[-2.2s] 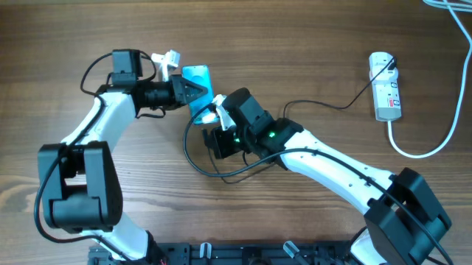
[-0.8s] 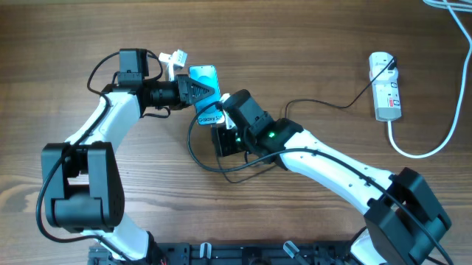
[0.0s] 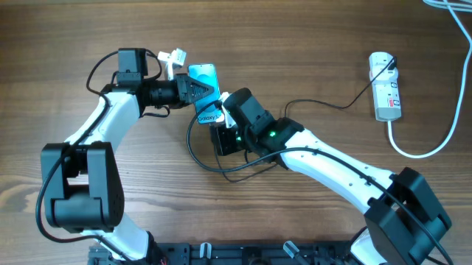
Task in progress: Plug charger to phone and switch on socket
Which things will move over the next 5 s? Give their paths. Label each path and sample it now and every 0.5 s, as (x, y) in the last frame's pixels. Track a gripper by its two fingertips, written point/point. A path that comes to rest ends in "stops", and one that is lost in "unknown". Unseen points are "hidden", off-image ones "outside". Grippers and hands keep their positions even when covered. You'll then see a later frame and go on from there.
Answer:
blue Galaxy smartphone: (206, 93) (206, 93) (210, 94) (213, 96) (213, 95) (213, 94) (213, 95) (216, 109) (222, 129) stops
black charger cable: (285, 130) (285, 130) (285, 131) (286, 132) (286, 132) (286, 132) (286, 132) (289, 136) (294, 140) stops
robot's left gripper: (212, 90)/(213, 90) (213, 90)/(213, 90) (213, 87)/(213, 87) (220, 93)/(220, 93) (220, 92)/(220, 92) (221, 91)/(222, 91) (222, 92)/(222, 92) (219, 100)/(219, 100) (220, 130)/(220, 130) (214, 132)/(225, 129) (214, 130)/(226, 127)
robot's right gripper: (213, 137)/(213, 137) (211, 135)/(212, 135) (210, 131)/(211, 131) (207, 147)/(227, 143) (212, 142)/(215, 142) (214, 141)/(215, 141) (203, 127)/(227, 126) (242, 108)/(274, 111) (249, 104)/(281, 107) stops

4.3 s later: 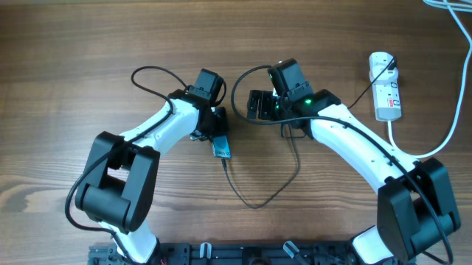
blue Galaxy smartphone: (220, 132) (221, 132) (223, 132) (225, 131) (230, 129) stops
robot's left gripper: (215, 133)/(224, 131) (214, 131)/(226, 128) (213, 132)/(227, 129) (213, 129)/(228, 126) (218, 122)/(230, 119) (191, 113)/(217, 103) (168, 112)/(194, 96) stops
robot's right gripper: (249, 104)/(281, 107) (249, 104)/(282, 107) (249, 104)/(282, 107) (249, 104)/(282, 107) (250, 99)/(283, 103) (266, 85)/(300, 92) (273, 87)/(297, 90) (426, 33)/(460, 62) (430, 82)/(452, 114) (394, 99)/(421, 122) (399, 88)/(424, 109)

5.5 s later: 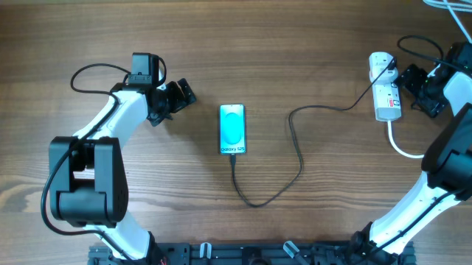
robot's left gripper: (168, 112)/(194, 96) (168, 112)/(194, 96) (168, 112)/(194, 96) (168, 112)/(194, 96) (168, 112)/(194, 96) (168, 112)/(194, 96) (168, 112)/(194, 96) (168, 112)/(194, 96) (168, 112)/(194, 96) (160, 81)/(195, 69) (164, 113)/(196, 108)
robot's right gripper: (396, 84)/(420, 106) (395, 86)/(418, 108) (400, 91)/(424, 114) (397, 86)/(420, 109) (396, 86)/(419, 109) (393, 85)/(418, 107) (403, 79)/(433, 100) stops

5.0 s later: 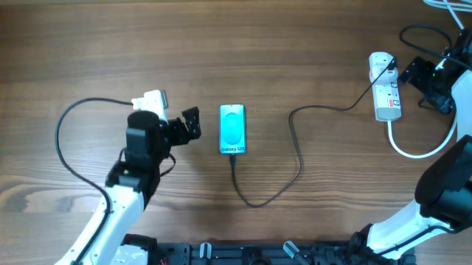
robot's left gripper: (164, 113)/(196, 108) (158, 154)/(189, 150) (124, 142)/(162, 138) (120, 140)/(161, 140) stops
robot's right gripper: (404, 78)/(434, 100) (404, 78)/(434, 100) (404, 78)/(434, 100) (404, 78)/(434, 100) (404, 78)/(434, 99) (441, 44)/outside (355, 68)/(394, 78) (328, 136)/(363, 135) (327, 151)/(361, 151) (341, 136)/(382, 133) (341, 136)/(382, 133)

